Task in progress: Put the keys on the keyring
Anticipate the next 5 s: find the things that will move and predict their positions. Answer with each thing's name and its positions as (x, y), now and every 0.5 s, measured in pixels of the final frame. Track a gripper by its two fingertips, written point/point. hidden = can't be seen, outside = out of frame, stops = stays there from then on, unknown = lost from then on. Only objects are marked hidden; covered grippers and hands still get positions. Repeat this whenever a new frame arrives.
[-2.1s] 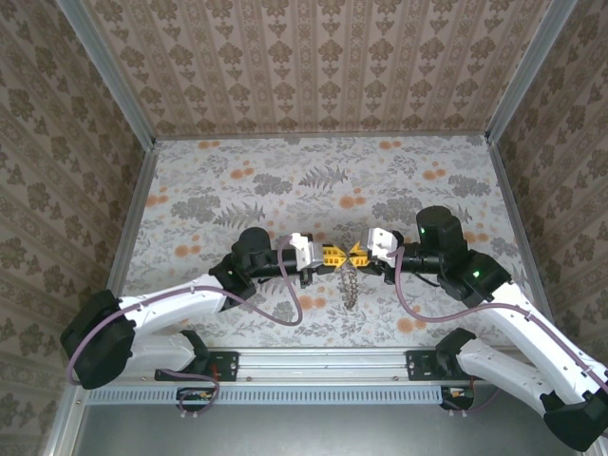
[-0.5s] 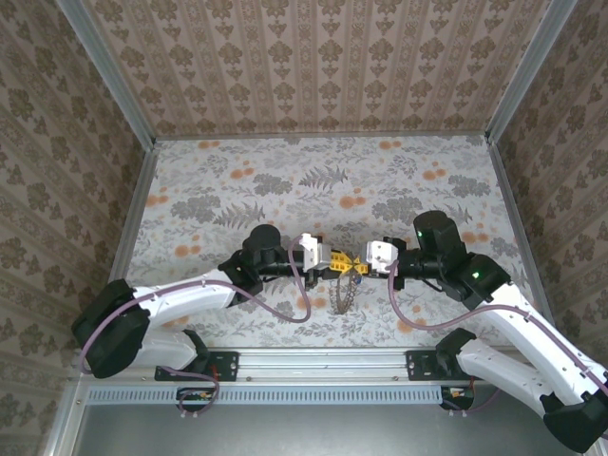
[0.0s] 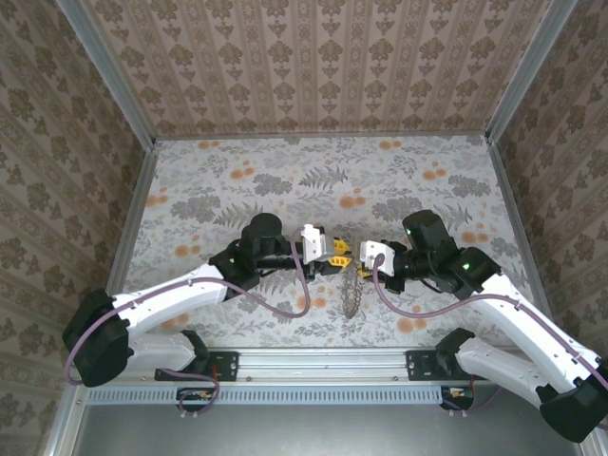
robot's left gripper: (350, 253)/(351, 261) (351, 260)/(351, 271) (351, 264)/(351, 273) (352, 265)/(352, 270) (353, 265)/(353, 265) (353, 265)/(353, 265) (353, 265)/(353, 265) (354, 266)/(354, 266) (354, 269)/(354, 269) (354, 274)/(354, 274) (355, 276)/(354, 277)
robot's right gripper: (359, 271)/(359, 270) (359, 269)/(359, 269) (357, 270)/(357, 269) (356, 269)/(356, 268) (359, 268)/(360, 260) (362, 269)/(363, 263) (360, 272)/(361, 263) (360, 270)/(360, 259) (369, 269)/(372, 252) (363, 271)/(365, 251) (358, 252)/(362, 235)

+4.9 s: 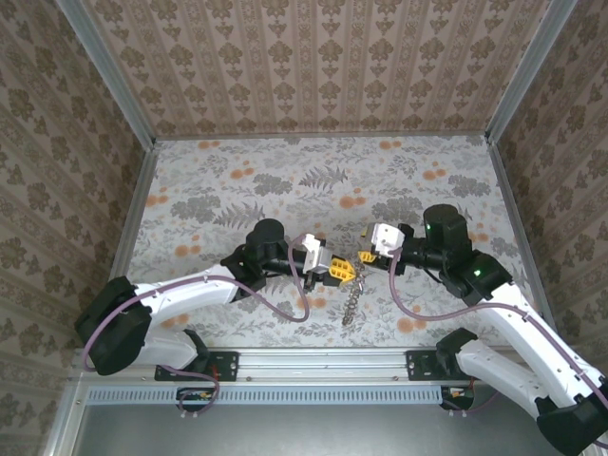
robot's right gripper: (359, 251)/(363, 236) (369, 264)/(371, 254) (361, 267)/(362, 259) (361, 272)/(361, 266) (360, 275)/(361, 264) (370, 275)/(372, 255) (364, 264)/(367, 244) (366, 262)/(370, 240) (364, 267)/(367, 243) (361, 256)/(366, 234) (369, 271)/(370, 256)

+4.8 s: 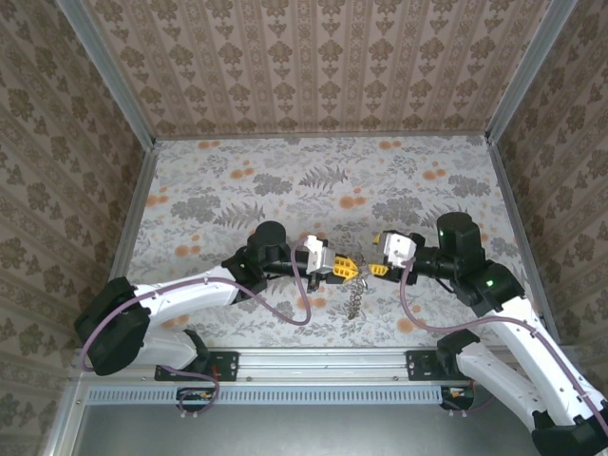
small blue-headed key: (365, 282) (364, 279) (363, 276) stops
robot's left gripper: (357, 273)/(357, 273) (357, 272)/(357, 272) (357, 271)/(357, 271) (357, 268)/(357, 269) (356, 262)/(356, 270) (358, 262)/(359, 270) (359, 266)/(359, 266) (356, 266)/(356, 266) (356, 263)/(356, 263) stops
robot's right gripper: (369, 264)/(373, 243) (363, 274)/(363, 261) (360, 275)/(360, 267) (359, 269)/(359, 268) (362, 267)/(362, 266) (363, 265)/(363, 265) (363, 266)/(363, 265) (368, 268)/(370, 257) (361, 270)/(362, 259) (359, 272)/(359, 269) (372, 266)/(375, 253)

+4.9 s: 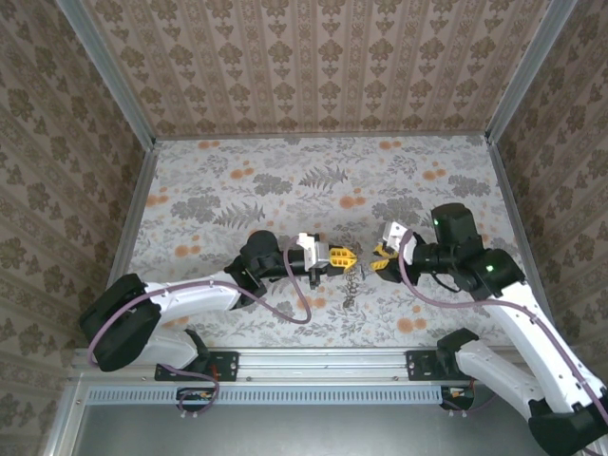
robot's left gripper: (355, 260)/(355, 260) (357, 262)/(357, 263) (357, 262)/(357, 263) (357, 261)/(357, 262) (357, 261)/(357, 261) (360, 257)/(360, 257) (360, 257)/(360, 257) (361, 256)/(361, 257) (355, 250)/(357, 260) (340, 265)/(342, 275) (343, 261)/(345, 271)
robot's right gripper: (371, 265)/(374, 253) (364, 267)/(366, 255) (363, 264)/(364, 260) (362, 267)/(363, 264) (358, 269)/(358, 268) (359, 267)/(361, 260) (363, 264)/(366, 253) (362, 260)/(362, 257) (361, 262)/(362, 261) (358, 265)/(358, 265) (354, 268)/(354, 267)

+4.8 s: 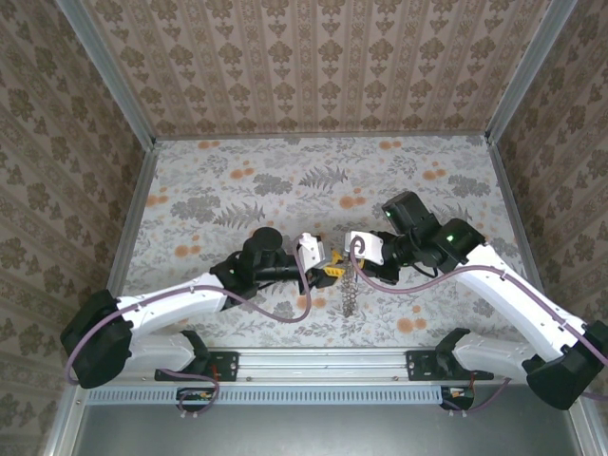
robot's left gripper: (342, 262)/(344, 272) (345, 264)/(346, 271) (349, 261)/(350, 267) (351, 261)/(352, 266) (350, 261)/(350, 261) (348, 258)/(348, 258) (348, 257)/(348, 257) (350, 259)/(350, 259) (351, 259)/(351, 259) (356, 257)/(356, 257) (362, 257)/(362, 257)
robot's right gripper: (355, 267)/(355, 267) (354, 268)/(354, 268) (355, 266)/(355, 265) (354, 264)/(354, 264) (357, 268)/(357, 259) stops

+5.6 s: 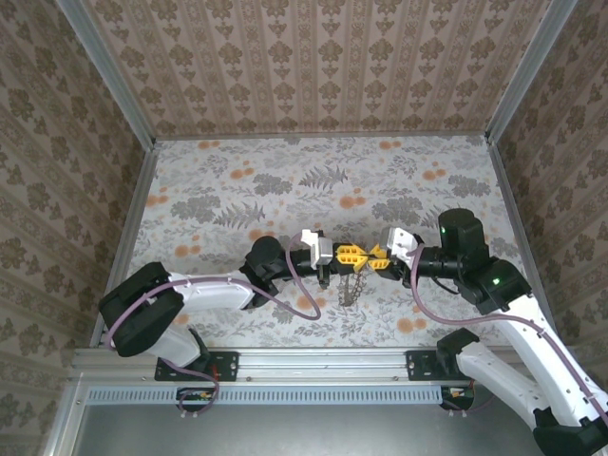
small blue-headed key: (367, 266) (367, 270) (365, 267) (363, 265) (361, 267) (358, 270) (357, 269) (356, 267) (355, 266) stops
robot's left gripper: (366, 258)/(366, 258) (366, 258)/(366, 258) (365, 255)/(365, 255) (365, 255)/(365, 255) (360, 259)/(360, 259) (351, 262)/(351, 263) (349, 260)/(349, 260) (350, 260)/(350, 260) (350, 259)/(350, 259) stops
robot's right gripper: (369, 262)/(370, 255) (368, 262)/(369, 256) (361, 259)/(361, 258) (361, 260)/(361, 257) (360, 263)/(360, 263) (360, 265)/(360, 264) (361, 270)/(362, 262) (358, 265)/(359, 253) (355, 259)/(355, 258) (355, 258)/(355, 256) (355, 264)/(356, 254)

